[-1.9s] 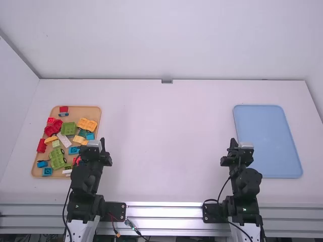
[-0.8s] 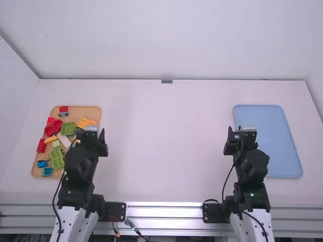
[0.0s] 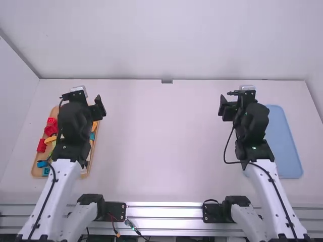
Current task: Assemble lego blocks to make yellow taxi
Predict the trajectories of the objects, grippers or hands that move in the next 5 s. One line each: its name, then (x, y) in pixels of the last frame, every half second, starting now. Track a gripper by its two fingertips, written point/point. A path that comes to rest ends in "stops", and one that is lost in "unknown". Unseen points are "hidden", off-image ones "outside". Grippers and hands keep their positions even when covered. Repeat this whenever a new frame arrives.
robot's left gripper: (79, 100)/(99, 97) (79, 83)/(100, 73) (73, 99)/(88, 84) (85, 114)/(97, 98) (85, 128)/(96, 112) (85, 131)/(95, 115) (86, 133)/(95, 117) (87, 134)/(96, 119) (85, 132)/(94, 118) (87, 133)/(95, 121) (86, 132)/(93, 122)
robot's right gripper: (222, 95)/(242, 95) (217, 85)/(241, 84) stops

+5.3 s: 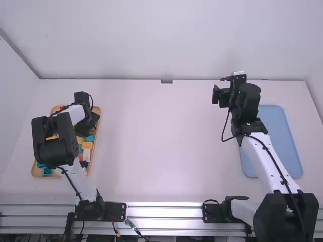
yellow wheeled lego car base: (86, 127) (86, 127) hidden hidden (153, 125) (159, 140) (164, 152) (164, 152) (164, 150) stops
robot's left gripper: (86, 133)/(93, 122) (86, 132)/(92, 123) (81, 126)/(88, 117) (83, 116)/(93, 109) (129, 114)/(141, 116) (156, 142)/(159, 153) (158, 146)/(160, 158) (159, 146)/(160, 157) (157, 138)/(158, 156) (144, 108)/(154, 124) (82, 121)/(98, 108)
robot's right gripper: (215, 86)/(239, 83) (215, 86)/(239, 83) (215, 85)/(239, 83) (215, 84)/(239, 82) (215, 85)/(239, 84) (214, 88)/(238, 87) (207, 90)/(230, 88) stops

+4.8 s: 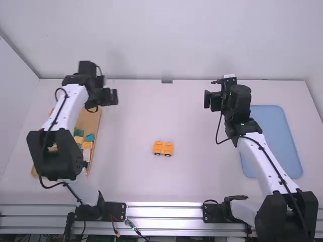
robot's left gripper: (100, 104)/(120, 102) (78, 134)/(88, 117) (74, 141)/(82, 128) (73, 142)/(80, 132) (75, 145)/(81, 136) (76, 146)/(82, 137) (78, 144)/(81, 137) (74, 147)/(83, 133) (76, 146)/(82, 137) stops
robot's right gripper: (206, 91)/(229, 88) (205, 90)/(229, 87) (198, 88)/(221, 84) stops

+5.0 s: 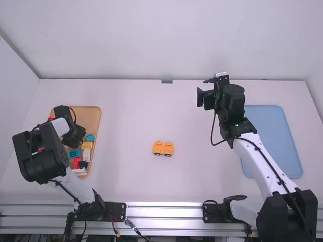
light yellow lego brick: (79, 141) (79, 141) (79, 139) (83, 131) hidden (140, 141) (140, 148) stops
robot's left gripper: (77, 144)/(81, 138) (78, 145)/(81, 140) (77, 142)/(80, 137) (81, 133)/(84, 128) (121, 126)/(126, 128) (139, 138)/(139, 144) (140, 145)/(139, 150) (141, 144)/(140, 149) (141, 136)/(140, 155) (145, 114)/(146, 134) (145, 104)/(152, 122)
robot's right gripper: (198, 88)/(221, 84) (198, 88)/(221, 84) (198, 88)/(221, 84) (198, 89)/(221, 85) (197, 90)/(220, 85) (197, 92)/(220, 88) (197, 92)/(220, 88) (197, 92)/(220, 88) (197, 92)/(220, 88) (197, 92)/(220, 87) (193, 96)/(215, 89)

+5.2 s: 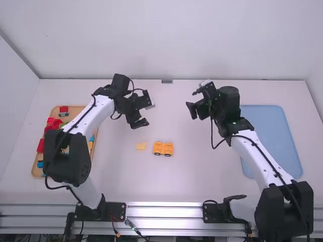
light yellow lego brick: (141, 146) (141, 146) (141, 146) (141, 146) (141, 146) (141, 146) (141, 144) (142, 145) (142, 142) (145, 141) (152, 143)
robot's left gripper: (143, 106)/(149, 124) (139, 117)/(141, 135) (141, 124)/(142, 143) (141, 131)/(141, 149) (143, 138)/(144, 150) (142, 142)/(143, 150) (142, 142)/(143, 148) (142, 143)/(143, 148) (142, 139)/(142, 144) (149, 139)/(149, 145) (152, 139)/(152, 145)
robot's right gripper: (187, 102)/(206, 92) (174, 126)/(182, 107) (168, 146)/(169, 125) (164, 155)/(166, 135) (163, 155)/(165, 136) (163, 155)/(165, 136) (163, 155)/(165, 136) (163, 154)/(166, 136) (163, 154)/(166, 136) (164, 156)/(167, 137) (162, 154)/(164, 139)

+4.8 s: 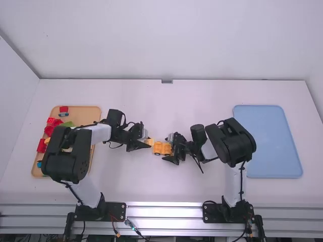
light yellow lego brick: (149, 143) (155, 144) (157, 146) (160, 148) (160, 146) (159, 146) stops
robot's left gripper: (151, 140)/(151, 146) (156, 141)/(156, 147) (157, 143)/(157, 149) (159, 146)/(160, 151) (161, 143)/(161, 149) (159, 144)/(159, 149) (159, 144)/(160, 150) (159, 145)/(159, 150) (158, 141)/(159, 153) (158, 134)/(160, 148) (159, 142)/(159, 142)

